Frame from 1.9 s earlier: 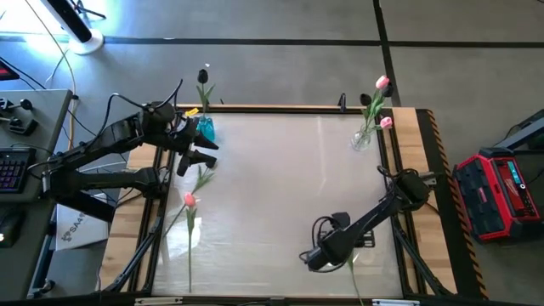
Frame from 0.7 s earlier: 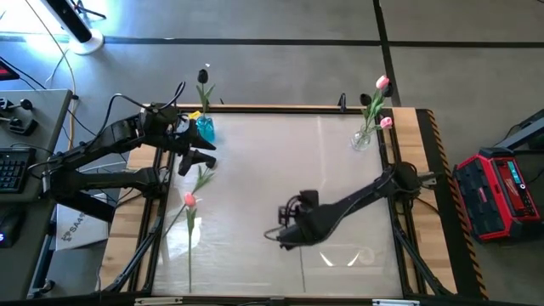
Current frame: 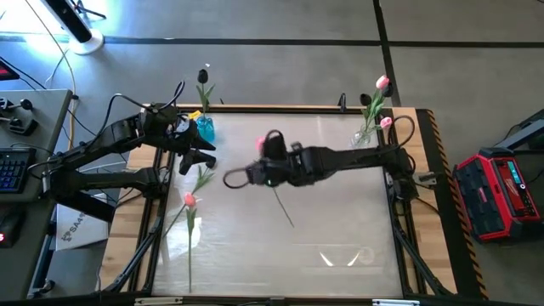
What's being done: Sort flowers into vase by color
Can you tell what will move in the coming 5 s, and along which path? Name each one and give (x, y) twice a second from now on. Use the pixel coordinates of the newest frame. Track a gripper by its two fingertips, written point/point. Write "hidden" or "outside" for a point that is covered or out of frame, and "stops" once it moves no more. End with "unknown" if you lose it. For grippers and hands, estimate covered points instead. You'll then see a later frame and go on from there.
pink tulip: (272, 179) (258, 167) (245, 154) (233, 142) (230, 140) (222, 132) (198, 106) (190, 97) (193, 99) (202, 96) (207, 98)
robot's left gripper: (215, 150)/(215, 158) (217, 147)/(217, 155) (225, 139)/(226, 148) (233, 144)/(234, 152) (236, 141)/(236, 146) (229, 134)/(229, 134) (197, 101)/(197, 101) (193, 103)/(193, 103) (189, 104)/(193, 105) (186, 108)/(194, 112) (176, 109)/(184, 114)
robot's right gripper: (264, 156)/(264, 156) (244, 148)/(244, 148) (226, 136)/(226, 136) (220, 124)/(220, 124) (219, 122)/(219, 122) (218, 123)/(218, 121) (220, 132)/(221, 125) (220, 135)/(220, 129) (225, 134)/(228, 129) (224, 139)/(227, 134) (222, 138)/(226, 134)

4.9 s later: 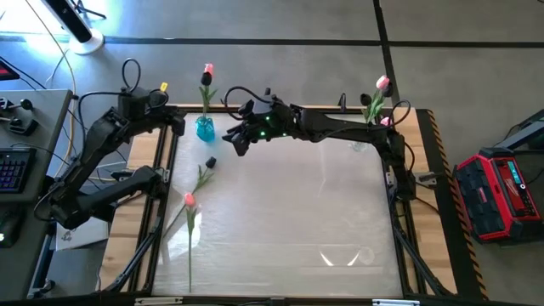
robot's left gripper: (177, 108)/(186, 113) (178, 124)/(185, 129) (174, 149)/(181, 153) (188, 160)/(195, 163) (198, 162)/(204, 166) (199, 164)/(204, 170) (203, 166)/(210, 171) (205, 168)/(210, 171) (209, 170)/(210, 172) (222, 172)/(222, 172) (228, 170)/(228, 171)
robot's right gripper: (224, 138)/(228, 133) (215, 134)/(218, 129) (216, 133)/(219, 128) (218, 134)/(222, 129) (231, 151)/(237, 149) (228, 188)/(234, 187) (227, 202)/(234, 200) (226, 203)/(233, 202) (226, 203)/(233, 202) (230, 198)/(237, 197) (233, 196)/(241, 195)

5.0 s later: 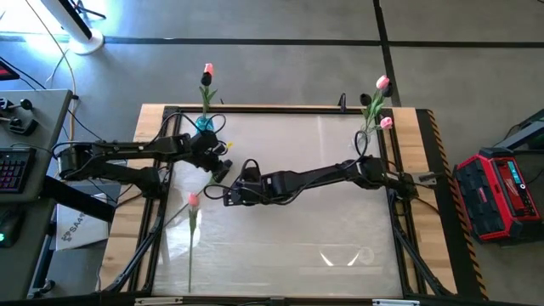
black tulip: (201, 190) (201, 190) (201, 190) (201, 189) (217, 170) (217, 132) (202, 99) (204, 92) (203, 94) (197, 99) (192, 109)
pink tulip: (192, 235) (192, 235) (192, 235) (192, 235) (207, 238) (213, 239) stops
robot's left gripper: (228, 170)/(228, 171) (213, 179)/(215, 182) (204, 182)/(208, 186) (209, 183)/(209, 183) (223, 172)/(223, 172) (224, 126)/(224, 126) (200, 92)/(200, 92) (204, 85)/(204, 85) (206, 93)/(206, 93) (193, 93)/(197, 95) (194, 104)/(200, 107)

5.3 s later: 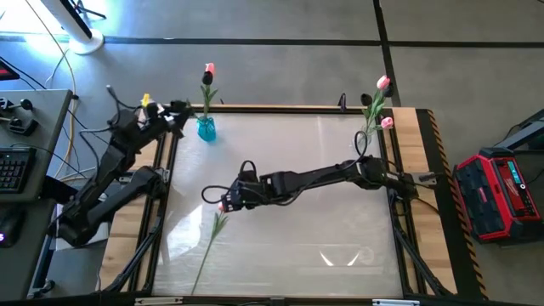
robot's left gripper: (188, 103)/(194, 107) (161, 97)/(167, 106) (170, 132)/(168, 145) (175, 161)/(172, 170) (178, 161)/(175, 170) (190, 134)/(186, 142) (220, 153)/(217, 160) (207, 182)/(207, 187) (214, 203)/(216, 206) (221, 209)/(223, 212) (220, 218)/(222, 221)
robot's right gripper: (231, 202)/(238, 200) (231, 202)/(238, 201) (230, 202)/(237, 201) (230, 194)/(237, 193) (228, 184)/(235, 184) (222, 180)/(228, 180) (227, 182)/(234, 182) (245, 190)/(253, 190) (253, 194)/(260, 193) (260, 203)/(268, 203) (269, 206)/(277, 205)

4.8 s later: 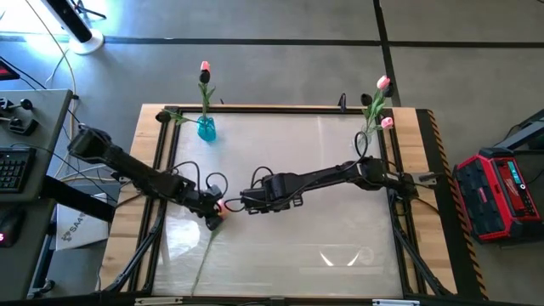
pink tulip: (211, 240) (210, 232) (208, 224) (221, 175) (228, 126) (215, 86) (203, 82) (204, 91) (201, 94) (199, 98) (199, 101)
robot's left gripper: (219, 217)/(221, 220) (220, 218)/(221, 219) (230, 209)/(230, 210) (236, 170)/(236, 170) (239, 114)/(239, 114) (218, 68)/(218, 68) (202, 62)/(202, 62) (207, 72)/(207, 73) (202, 78)/(206, 82) (191, 83)/(202, 93) (186, 98)/(197, 110)
robot's right gripper: (268, 206)/(276, 205) (269, 206)/(277, 204) (272, 205)/(280, 203) (278, 201)/(286, 199) (277, 203)/(285, 201) (278, 206)/(286, 205) (278, 203)/(286, 202) (279, 202)/(287, 200) (284, 201)/(292, 199) (259, 198)/(267, 195) (255, 202)/(262, 199)

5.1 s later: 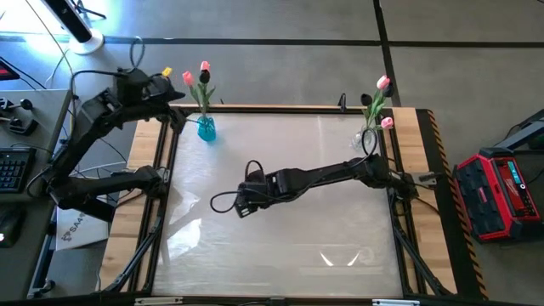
robot's left gripper: (185, 96)/(195, 109) (178, 81)/(187, 97) (190, 86)/(195, 101) (201, 101)/(201, 106) (211, 90)/(211, 91) (240, 116)/(240, 117) (249, 121)/(249, 122) (262, 131)/(262, 132) (264, 137)/(264, 138) (257, 143)/(257, 143) (247, 151)/(247, 151)
robot's right gripper: (250, 204)/(257, 201) (247, 165)/(255, 159) (267, 138)/(273, 133) (268, 124)/(268, 123) (305, 101)/(305, 101) (339, 95)/(339, 95) (359, 96)/(359, 96) (343, 123)/(343, 123) (335, 128)/(335, 128) (341, 141)/(341, 141) (336, 145)/(336, 145)

